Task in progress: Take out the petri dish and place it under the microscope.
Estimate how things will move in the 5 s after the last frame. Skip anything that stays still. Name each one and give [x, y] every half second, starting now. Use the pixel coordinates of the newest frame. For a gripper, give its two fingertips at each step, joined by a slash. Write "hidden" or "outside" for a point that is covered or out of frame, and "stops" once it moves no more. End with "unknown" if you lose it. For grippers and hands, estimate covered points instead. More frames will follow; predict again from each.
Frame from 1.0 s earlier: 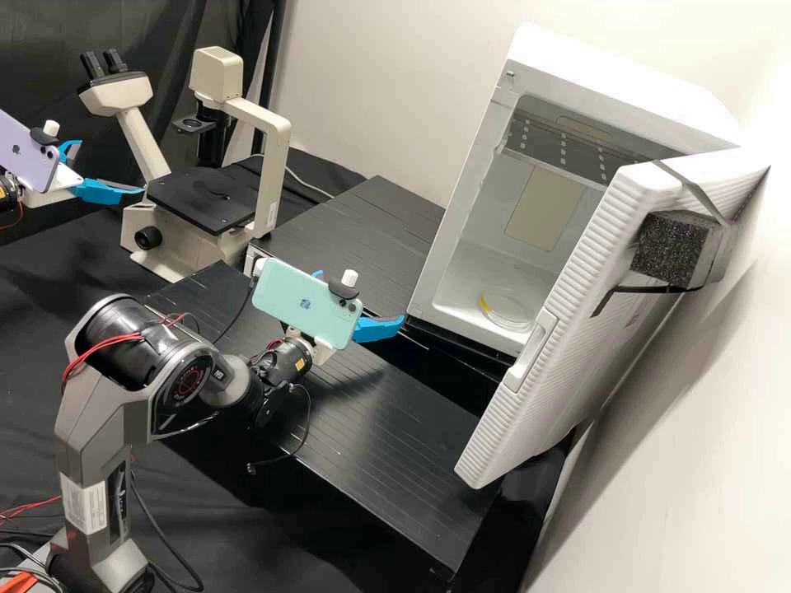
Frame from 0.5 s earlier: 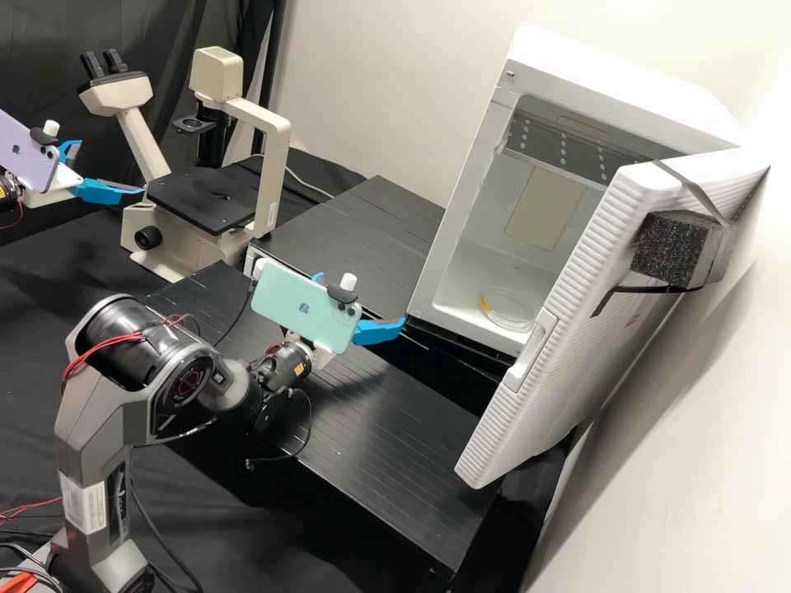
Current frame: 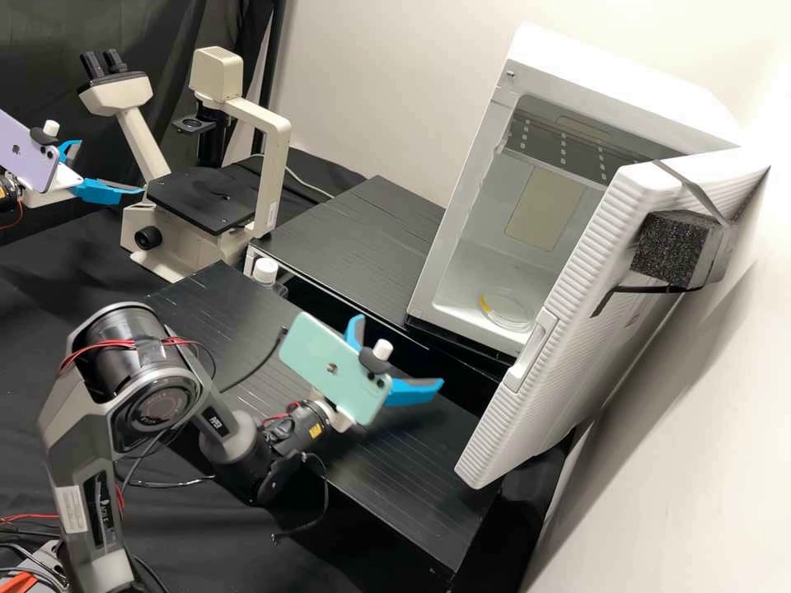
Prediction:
clear petri dish: [508, 310] [508, 310] [508, 310] [508, 310] [508, 310] [508, 310] [508, 310] [508, 312] [506, 324] [494, 340] [415, 345]
robot's right gripper: [439, 385]/[364, 323] [495, 388]/[424, 322] [524, 348]/[451, 288] [539, 340]/[468, 285] [548, 340]/[476, 287] [540, 332]/[487, 294] [541, 333]/[487, 295] [541, 334]/[488, 297] [535, 343]/[483, 304] [534, 365]/[479, 318] [447, 366]/[390, 318]

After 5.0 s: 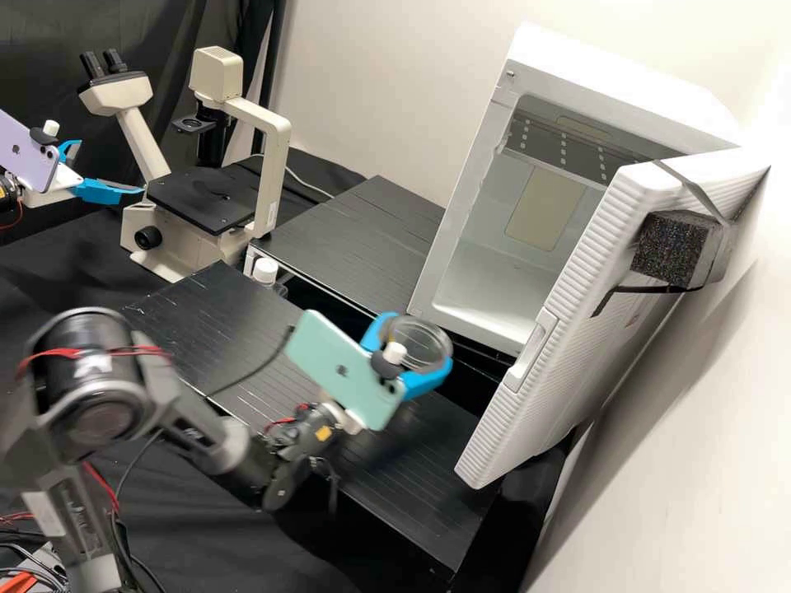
clear petri dish: [415, 345] [261, 241] [203, 183] [198, 169] [184, 161] [195, 189] [207, 185] stops
robot's right gripper: [447, 366]/[390, 318] [297, 249]/[219, 228] [240, 186]/[162, 173] [232, 167]/[160, 157] [218, 158]/[150, 155] [222, 195]/[159, 184] [232, 181]/[170, 168] [232, 185]/[172, 173] [249, 189]/[168, 174] [255, 198]/[175, 182] [241, 199]/[155, 184]

